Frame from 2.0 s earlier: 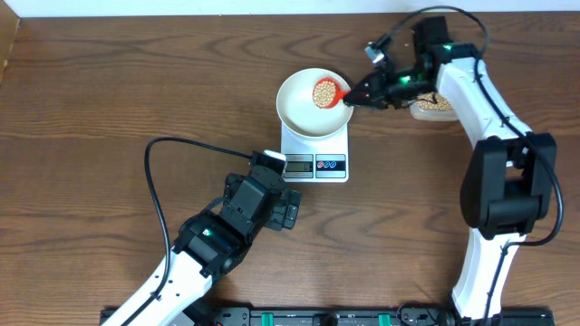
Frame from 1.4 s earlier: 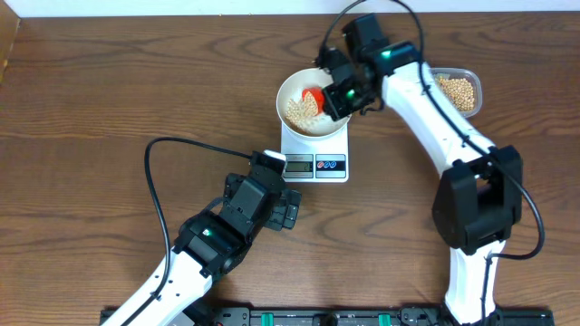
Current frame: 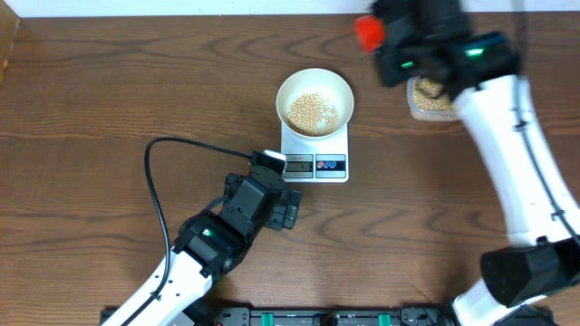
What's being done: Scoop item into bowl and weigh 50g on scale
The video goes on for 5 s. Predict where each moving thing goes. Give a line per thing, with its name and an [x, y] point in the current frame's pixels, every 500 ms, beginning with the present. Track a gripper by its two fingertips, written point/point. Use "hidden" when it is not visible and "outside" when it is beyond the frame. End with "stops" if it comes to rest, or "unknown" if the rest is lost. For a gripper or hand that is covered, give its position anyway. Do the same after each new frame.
red measuring scoop: [376, 38] [457, 56] [439, 83] [434, 88] [440, 88] [452, 79] [410, 71] [353, 66] [332, 96] [332, 102] [327, 101]
robot's right gripper: [385, 54]/[385, 54] [456, 69]/[456, 69] [439, 91]/[439, 91] [430, 97]/[430, 97] [442, 95]/[442, 95] [459, 87]/[459, 87] [416, 80]/[416, 80] [364, 78]/[364, 78] [342, 102]/[342, 102] [341, 107]/[341, 107] [335, 109]/[335, 109]

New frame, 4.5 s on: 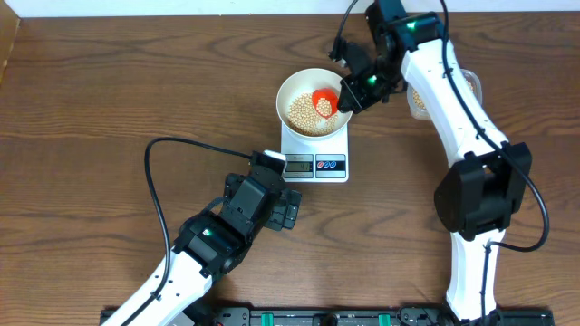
red measuring scoop: [332, 102] [327, 101] [322, 100] [333, 90] [339, 80] [336, 81] [327, 89] [326, 83] stops
robot's right gripper: [341, 107]/[341, 107] [335, 109]/[335, 109] [331, 107]/[331, 107] [345, 94]/[345, 94] [360, 80]/[360, 80] [353, 85]/[353, 85] [332, 101]/[332, 101] [338, 88]/[338, 88] stops

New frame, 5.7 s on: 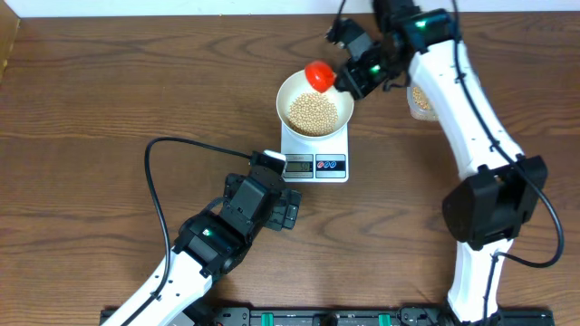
red measuring scoop: [327, 78] [422, 46] [480, 44] [481, 78] hidden [465, 90] [462, 103] [461, 103] stops
robot's right gripper: [338, 85]/[338, 85] [423, 43]/[423, 43] [501, 62]/[501, 62] [477, 84]/[477, 84] [476, 79]/[476, 79] [460, 99]/[462, 100] [453, 97]/[473, 121] [469, 88]/[493, 111] [474, 92]/[504, 114] [478, 104]/[518, 114] [489, 128]/[537, 140]

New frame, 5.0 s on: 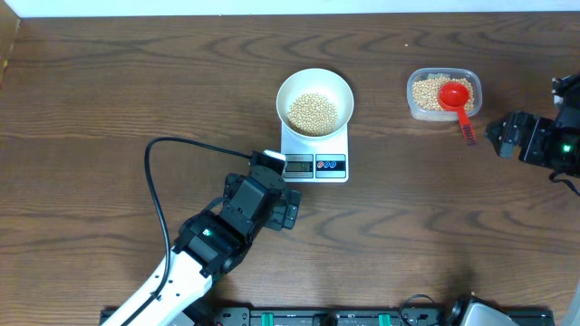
robot's left gripper: [252, 179]/[294, 193] [252, 179]/[294, 193] [252, 179]/[294, 193] [252, 180]/[293, 194] [251, 179]/[293, 193] [251, 179]/[293, 193] [251, 179]/[293, 193] [251, 179]/[293, 193] [243, 176]/[285, 187] [172, 152]/[222, 153] [165, 168]/[214, 171]
robot's right gripper: [489, 128]/[537, 140] [490, 117]/[541, 125] [485, 118]/[539, 115] [452, 143]/[508, 133] [441, 181]/[493, 177] [445, 182]/[499, 180] stops

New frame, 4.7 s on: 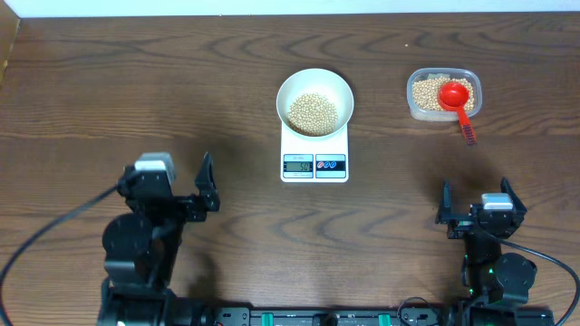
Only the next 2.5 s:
robot's left gripper: [157, 156]/[209, 157] [168, 176]/[215, 180] [168, 181]/[215, 184] stops

